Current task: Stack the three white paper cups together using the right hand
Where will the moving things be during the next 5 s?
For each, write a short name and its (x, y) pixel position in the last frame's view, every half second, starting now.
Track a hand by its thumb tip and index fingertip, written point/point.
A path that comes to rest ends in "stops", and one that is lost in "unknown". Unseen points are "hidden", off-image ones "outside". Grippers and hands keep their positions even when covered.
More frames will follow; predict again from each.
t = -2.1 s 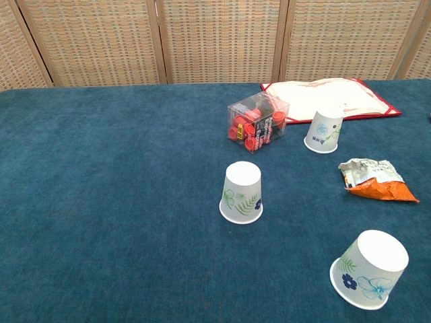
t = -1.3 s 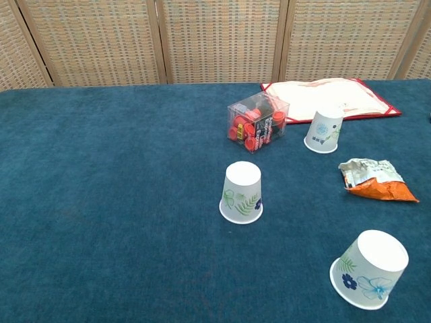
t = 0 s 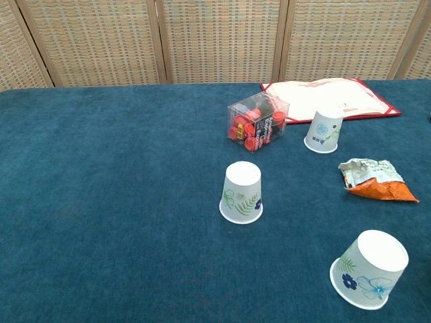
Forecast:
white paper cup with floral print: (370, 269) (370, 269) (370, 269) (370, 269) (370, 269) (370, 269) (370, 269) (372, 271) (367, 236) (356, 175) (320, 139)
five-fingered robot hand: outside (430, 225)/(409, 148) (430, 264)/(373, 182) (418, 273)/(350, 191) (408, 281)/(345, 205) (402, 289)/(341, 218) (396, 294)/(339, 229) (390, 295)/(348, 242) (382, 258)/(348, 211) (371, 198)/(338, 150) (332, 159)/(304, 114)

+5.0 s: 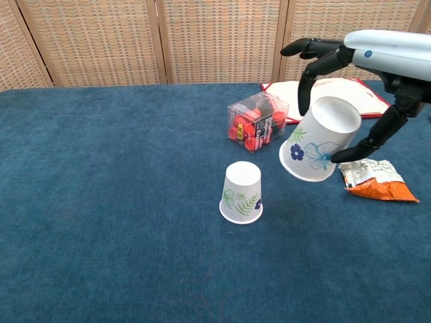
white paper cup with floral print: (320, 139) (281, 146) (262, 151) (248, 156) (243, 172) (241, 189) stops
five-fingered robot hand: (332, 159)/(304, 114) (292, 164)/(265, 123) (272, 169)/(248, 130) (257, 173)/(234, 136) (261, 167)/(231, 121) (285, 144)/(246, 86) (339, 90)/(309, 39) (348, 97)/(324, 58) (339, 114)/(316, 78) (345, 122)/(325, 92) (346, 129)/(329, 102)

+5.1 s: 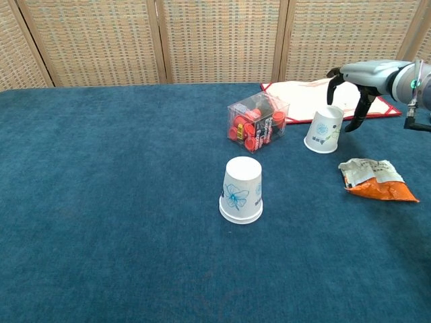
white paper cup with floral print: (325, 130) (321, 130) (315, 131) (319, 134) (323, 134) (323, 119) (322, 88) (316, 112) (289, 140) (264, 148) (246, 156)
five-fingered robot hand: (345, 131)/(329, 104) (334, 133)/(319, 106) (325, 136)/(309, 110) (326, 139)/(311, 115) (329, 139)/(316, 117) (330, 125)/(317, 101) (332, 98)/(315, 66) (329, 126)/(306, 87) (303, 154)/(279, 115) (276, 161)/(254, 125) (257, 171)/(234, 135)

